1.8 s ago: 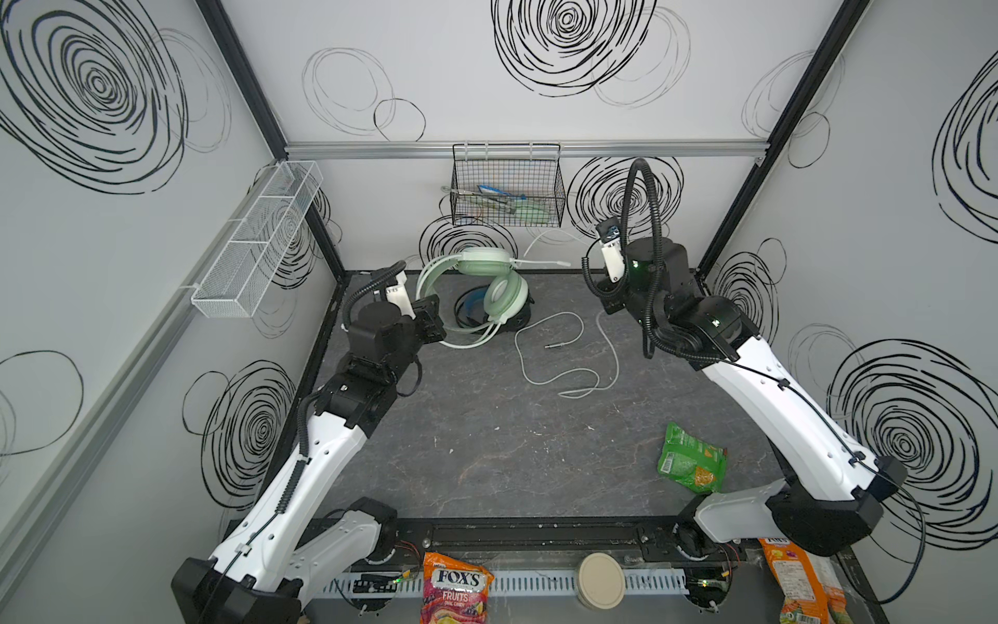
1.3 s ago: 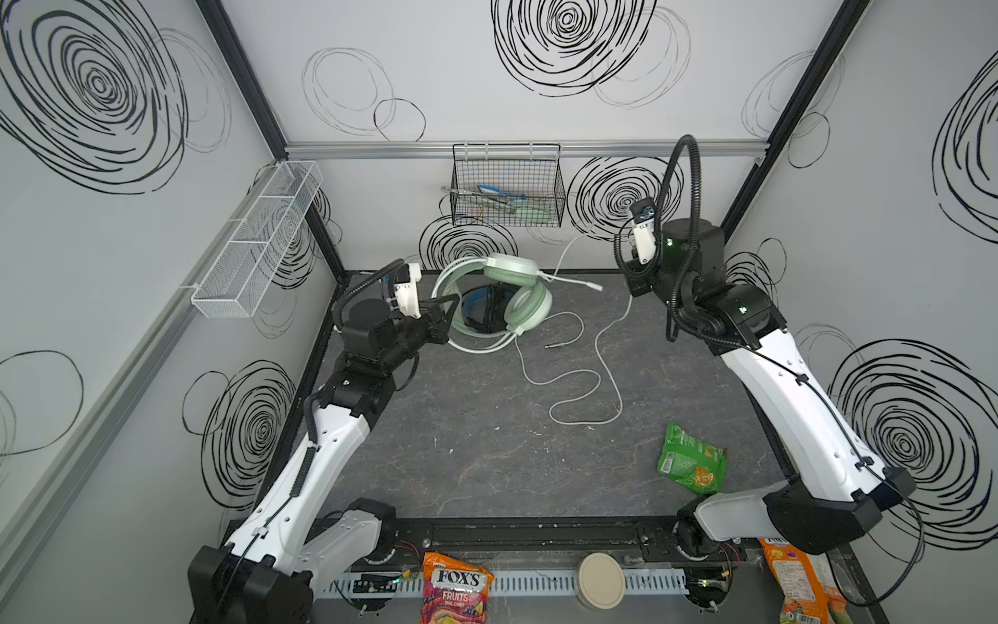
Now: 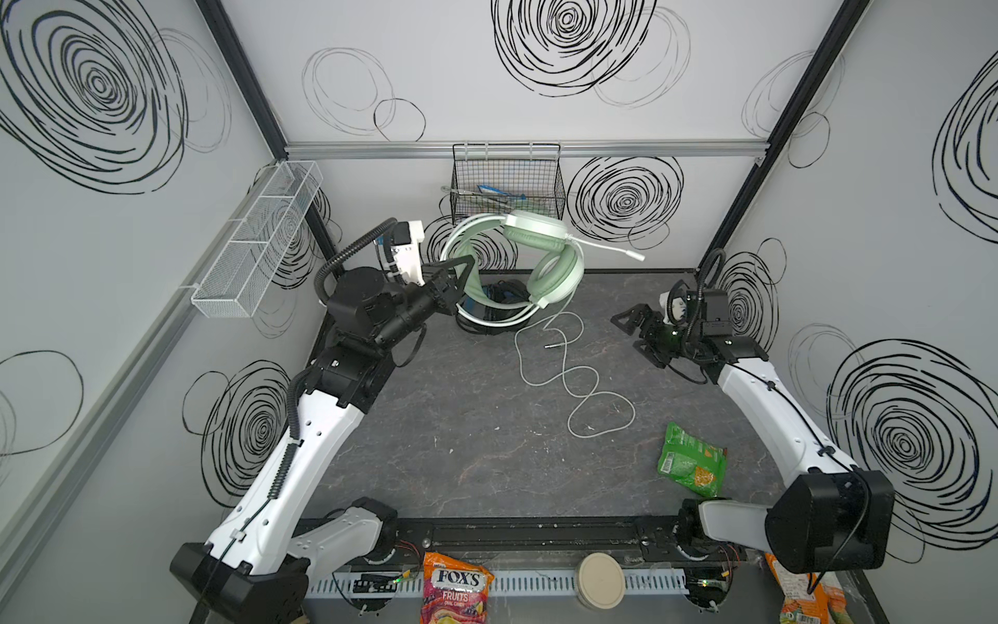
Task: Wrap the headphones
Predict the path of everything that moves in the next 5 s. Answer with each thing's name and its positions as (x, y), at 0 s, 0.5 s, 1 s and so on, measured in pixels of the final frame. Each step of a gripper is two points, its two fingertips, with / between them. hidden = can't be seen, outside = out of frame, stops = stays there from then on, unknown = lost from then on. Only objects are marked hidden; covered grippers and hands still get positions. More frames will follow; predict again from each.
mint green headphones with cable: (521, 267) (543, 267) (564, 267) (569, 275) (557, 292) (568, 367) (582, 373) (566, 339) (538, 313) (510, 287) (491, 273)
robot's left gripper: (471, 258)/(472, 258) (503, 247)/(504, 247) (511, 253)/(512, 253) (516, 261)/(517, 261) (507, 279)/(508, 279) (526, 349)/(526, 349) (548, 352)/(549, 352) (529, 319)/(530, 319) (484, 296)/(485, 296) (449, 254)/(450, 253) (444, 288)/(445, 287)
robot's right gripper: (615, 321)/(635, 346) (605, 328)/(613, 361) (587, 327)/(594, 360) (584, 335)/(587, 348) (622, 296)/(622, 296) (605, 209)/(605, 209) (561, 219)/(562, 218) (551, 235)/(551, 235) (537, 263)/(538, 262) (597, 246)/(599, 246) (648, 229)/(650, 228)

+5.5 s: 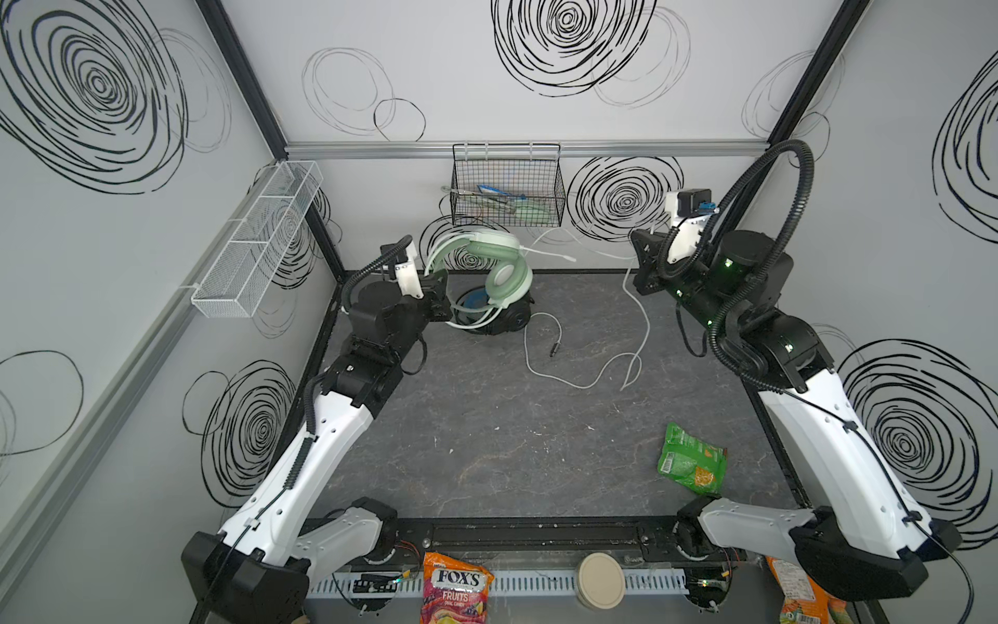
mint green headphones with cable: (487, 276) (549, 307) (557, 310) (565, 312) (562, 307) (521, 273) (499, 270) (462, 222) (479, 211) (490, 209) (492, 211)
robot's left gripper: (445, 272)/(446, 272) (503, 286)/(504, 287) (566, 345)/(566, 346) (559, 327)/(560, 327) (527, 296)/(528, 296) (476, 273)/(477, 273) (451, 271)/(452, 271) (417, 234)/(419, 233) (430, 218)/(432, 218) stops
robot's right gripper: (639, 234)/(640, 234) (692, 224)/(694, 224) (631, 225)/(632, 224) (586, 239)/(587, 239) (566, 258)/(567, 257) (574, 254)/(577, 253) (568, 272)/(573, 269) (599, 262)/(615, 255) (629, 260)/(663, 251) (589, 253)/(616, 237) (597, 217)/(597, 217)

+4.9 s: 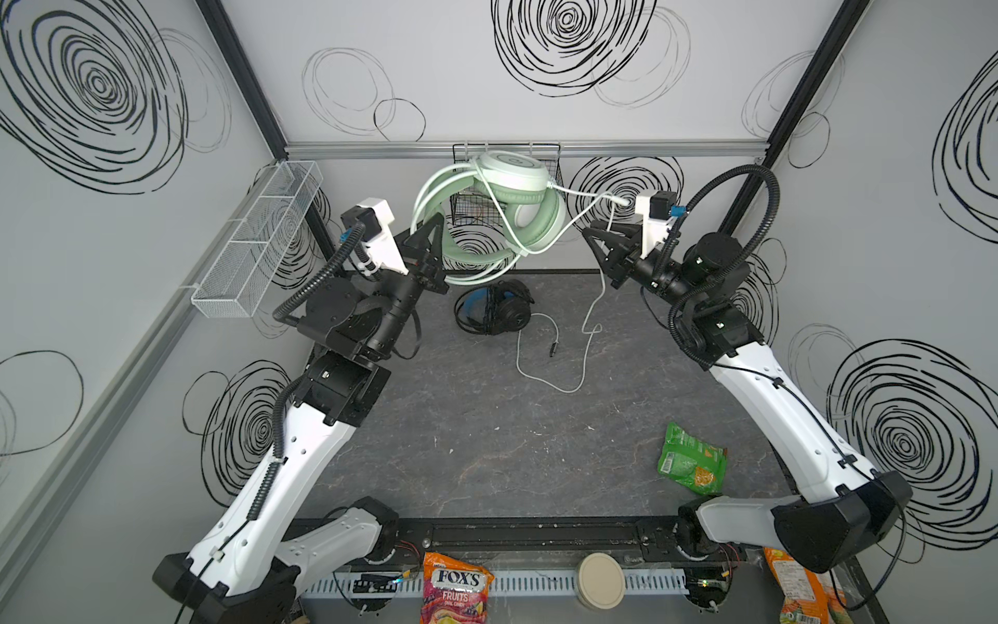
mint green headphones with cable: (494, 212) (486, 209) (487, 207) (514, 207) (548, 221) (572, 303) (575, 345) (564, 349) (551, 332) (529, 316) (523, 299)
robot's left gripper: (437, 215)/(439, 215) (429, 215)/(430, 215) (428, 215)/(430, 215) (435, 201)/(436, 201) (492, 216)/(492, 217) (528, 290)/(528, 291) (535, 326)/(535, 327) (529, 330)/(529, 331) (508, 309)/(509, 309) (482, 293)/(484, 293) (473, 275)/(475, 275)
robot's right gripper: (588, 228)/(595, 223) (619, 202)/(619, 201) (553, 265)/(554, 264) (569, 302)/(569, 301) (587, 284)/(588, 284) (612, 246)/(613, 245) (600, 250)/(601, 250) (566, 271)/(566, 271) (569, 277)/(570, 276) (574, 276)/(575, 274) (563, 275)/(565, 272)

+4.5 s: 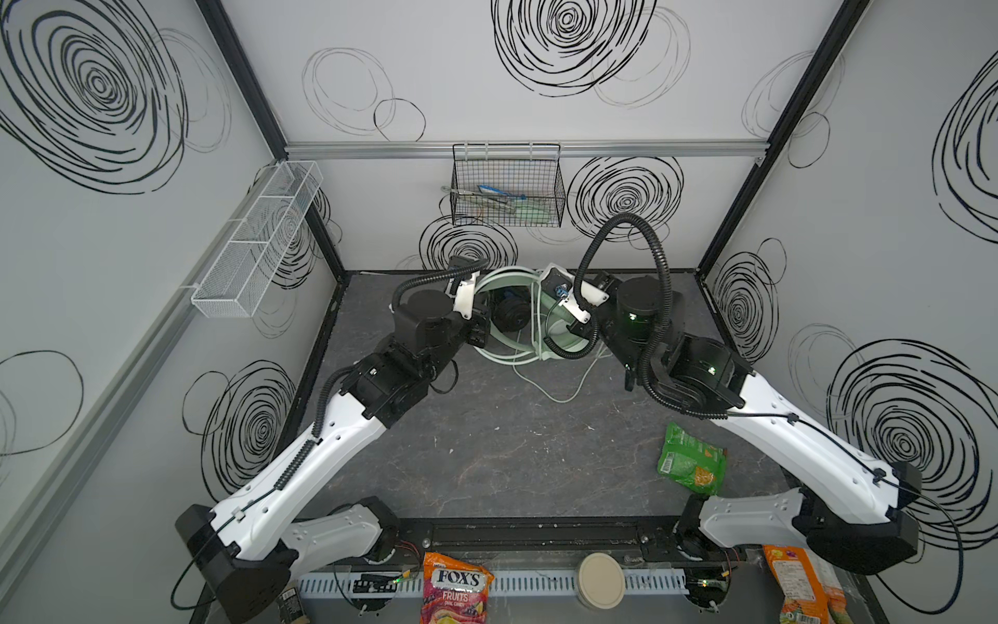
mint green headphones with cable: (527, 315) (523, 298) (526, 287) (536, 277) (526, 251) (527, 239) (545, 241) (563, 244) (572, 257) (579, 273) (579, 266)
robot's left gripper: (481, 292)/(483, 292) (472, 274)/(473, 275) (460, 259)/(462, 260) (465, 244)/(467, 245) (454, 229)/(456, 229) (453, 221)/(455, 221) (465, 213)/(467, 213) (476, 213)/(478, 213) (498, 234)/(500, 234) stops
robot's right gripper: (573, 277)/(575, 275) (563, 275)/(565, 273) (579, 269)/(582, 267) (577, 277)/(580, 274) (587, 281)/(591, 278) (603, 298)/(620, 287) (620, 333)/(650, 321) (601, 351)/(623, 334) (595, 351)/(616, 330) (589, 360)/(609, 336) (592, 390)/(609, 362)

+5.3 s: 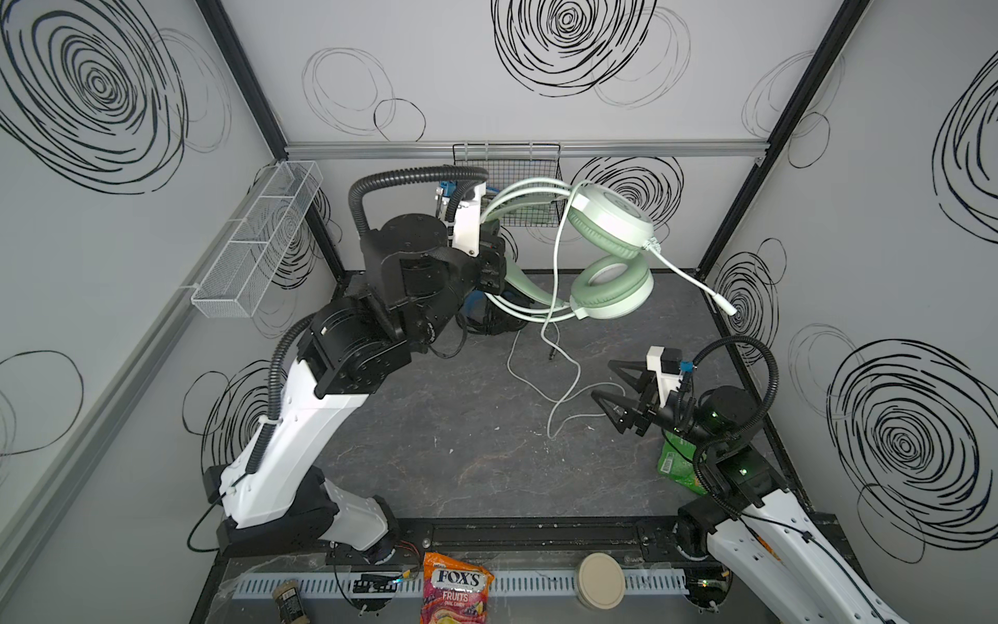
mint green headphones with cable: (574, 250) (574, 243) (576, 240) (574, 232) (544, 214) (540, 237) (547, 250) (558, 264) (563, 300) (563, 310) (570, 320)
robot's left gripper: (494, 222)/(496, 222) (492, 213)/(494, 213) (496, 217)/(498, 217) (493, 213)/(495, 213) (463, 202)/(465, 202) (473, 241)/(474, 241) (481, 244)/(482, 244) (496, 252)/(498, 252) (505, 277)/(506, 277) (507, 287)/(508, 288) (517, 289)/(518, 290)
robot's right gripper: (591, 394)/(607, 367) (570, 419)/(576, 388) (549, 421)/(554, 394) (540, 416)/(547, 396) (541, 400)/(541, 400) (551, 383)/(551, 383) (570, 362)/(570, 362) (577, 350)/(577, 350) (598, 304)/(598, 304) (631, 284)/(631, 284) (636, 286)/(637, 286)

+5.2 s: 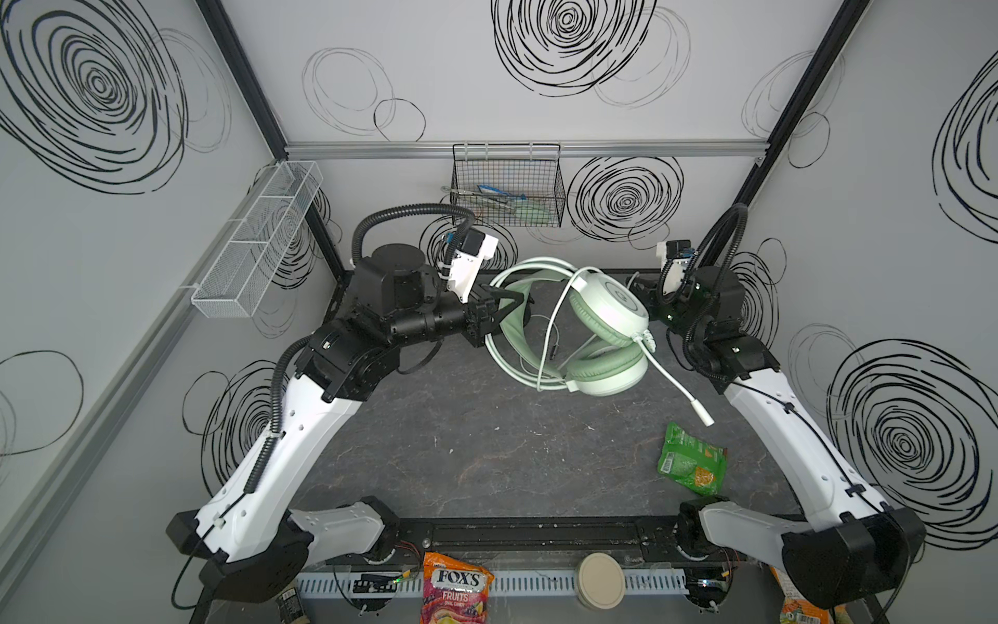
mint green headphones with cable: (574, 326) (572, 376) (569, 375) (556, 333) (569, 288) (581, 259) (584, 257) (581, 238) (584, 240) (586, 244) (577, 240)
robot's left gripper: (522, 299)/(523, 299) (532, 337)/(533, 338) (541, 347)/(542, 348) (503, 296)/(504, 297) (510, 251)/(511, 252) (511, 228)/(513, 229) (516, 237)/(518, 237) (513, 228)/(514, 228) (522, 241)/(524, 241) stops
robot's right gripper: (630, 280)/(631, 280) (631, 277)/(631, 277) (618, 286)/(618, 286) (619, 295)/(619, 295) (602, 311)/(602, 310) (603, 306)/(603, 305) (585, 330)/(598, 314) (584, 369)/(607, 339) (590, 357)/(613, 342) (579, 368)/(594, 349) (564, 365)/(569, 358)

